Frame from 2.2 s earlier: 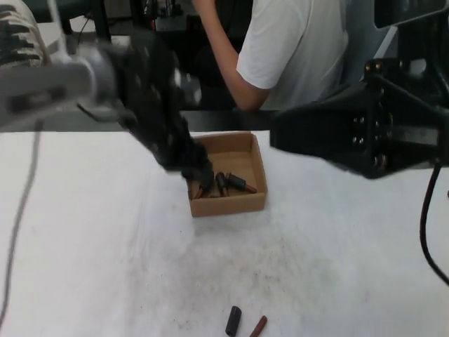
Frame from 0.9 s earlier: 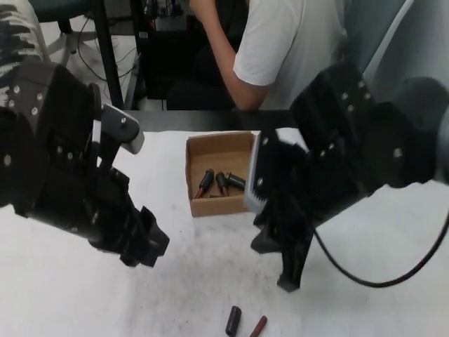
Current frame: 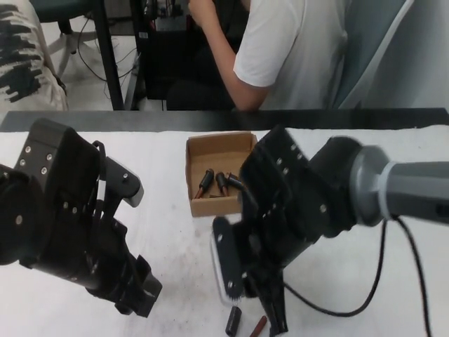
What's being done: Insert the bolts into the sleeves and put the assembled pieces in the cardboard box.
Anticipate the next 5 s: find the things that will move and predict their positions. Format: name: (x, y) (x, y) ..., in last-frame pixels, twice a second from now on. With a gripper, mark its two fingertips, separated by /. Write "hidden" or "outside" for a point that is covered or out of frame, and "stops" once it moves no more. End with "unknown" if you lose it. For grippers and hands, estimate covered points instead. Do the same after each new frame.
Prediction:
right gripper: (276, 331)/(251, 294) (272, 335)/(243, 303) (283, 336)/(249, 308) (295, 334)/(260, 298) (293, 336)/(259, 309) (286, 336)/(253, 324) (275, 336)/(247, 330) (272, 336)/(246, 331) (276, 336)/(248, 326) stops

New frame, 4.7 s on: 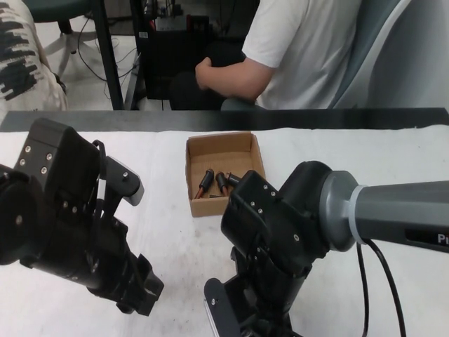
reddish-brown bolt: hidden hidden hidden hidden hidden hidden hidden hidden (209, 102) (253, 22) (275, 8)
left gripper: (143, 305)/(126, 309) (143, 305)/(126, 309) (143, 305)/(126, 309) (143, 305)/(126, 309) (144, 305)/(127, 310) (144, 306)/(127, 310) (144, 306)/(127, 310) (145, 306)/(129, 310) (157, 307)/(140, 310) (201, 307)/(183, 309) (217, 321)/(198, 316)
right gripper: (276, 336)/(249, 326) (276, 336)/(249, 327) (273, 336)/(248, 329) (270, 336)/(247, 332) (268, 336)/(249, 333) (264, 336)/(250, 335) (261, 336)/(251, 336) (225, 227)/(219, 219) (199, 96)/(197, 80) (243, 5)/(244, 0) (266, 0)/(267, 0)

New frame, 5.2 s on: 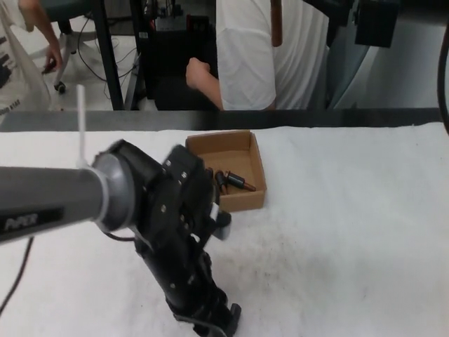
reddish-brown bolt: (276, 9) (276, 10) (276, 10) (276, 9) (276, 8) (282, 5) (288, 3) (293, 2) (297, 3) (301, 4) (287, 5)
black sleeve: (233, 318) hidden hidden hidden hidden hidden hidden hidden hidden hidden (231, 132)
left gripper: (224, 336)/(203, 330) (241, 336)/(217, 330) (242, 336)/(219, 332) (244, 336)/(220, 333) (246, 336)/(222, 335) (245, 336)/(225, 333) (245, 334)/(228, 331) (245, 307)/(230, 302) (244, 242)/(232, 234) (243, 176)/(234, 166) (238, 152)/(231, 139)

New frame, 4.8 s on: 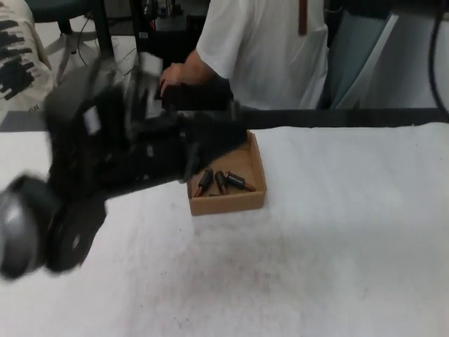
reddish-brown bolt: (303, 4) (262, 5) (229, 17) (228, 59) (223, 54) (216, 53) (212, 50) (210, 51) (211, 52) (211, 54) (210, 60)
black sleeve: (235, 118) (225, 153) (216, 172) (216, 141) (230, 147) (223, 141) (220, 131) (217, 118) (212, 116) stops
left gripper: (243, 137)/(236, 125) (231, 174)/(224, 160) (222, 195)/(213, 179) (225, 166)/(215, 150) (238, 173)/(228, 156) (232, 166)/(222, 151) (229, 154)/(219, 140) (227, 142)/(217, 128) (222, 140)/(212, 125) stops
right gripper: outside outside (222, 10)/(224, 7) (221, 50)/(223, 35) (215, 45)/(216, 29) (208, 43)/(210, 27) (203, 41)/(205, 24) (202, 42)/(203, 26) (202, 42)/(203, 26) (202, 44)/(203, 28) (201, 52)/(202, 35)

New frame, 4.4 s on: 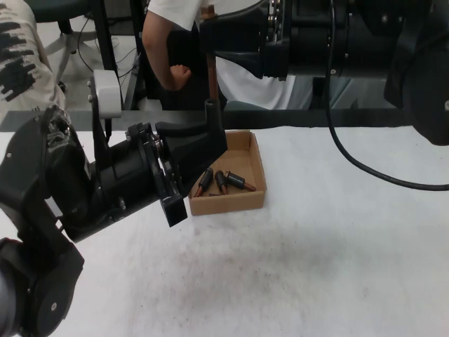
reddish-brown bolt: (211, 53) (210, 58) (210, 64) (209, 73) (211, 93) (212, 113) (215, 127) (219, 141) (218, 154) (216, 168) (214, 182)
black sleeve: (213, 118) (213, 117) (213, 116) (213, 115) (213, 112) (213, 109) (216, 122) (220, 139) (218, 152) (216, 166) (215, 179)
left gripper: (224, 142)/(214, 127) (224, 141)/(214, 127) (223, 140)/(213, 126) (223, 139)/(213, 125) (223, 137)/(213, 123) (223, 134)/(213, 120) (224, 141)/(214, 129) (225, 151)/(216, 140) (224, 163)/(214, 152) (224, 176)/(215, 160) (220, 177)/(214, 157)
right gripper: (202, 43)/(203, 27) (201, 51)/(202, 33) (200, 58)/(201, 40) (200, 59)/(202, 42) (207, 32)/(208, 23) (213, 5)/(214, 4) (246, 90)/(245, 85) (286, 203)/(283, 190) (309, 244)/(306, 228) (319, 254)/(316, 237) (319, 239)/(316, 222)

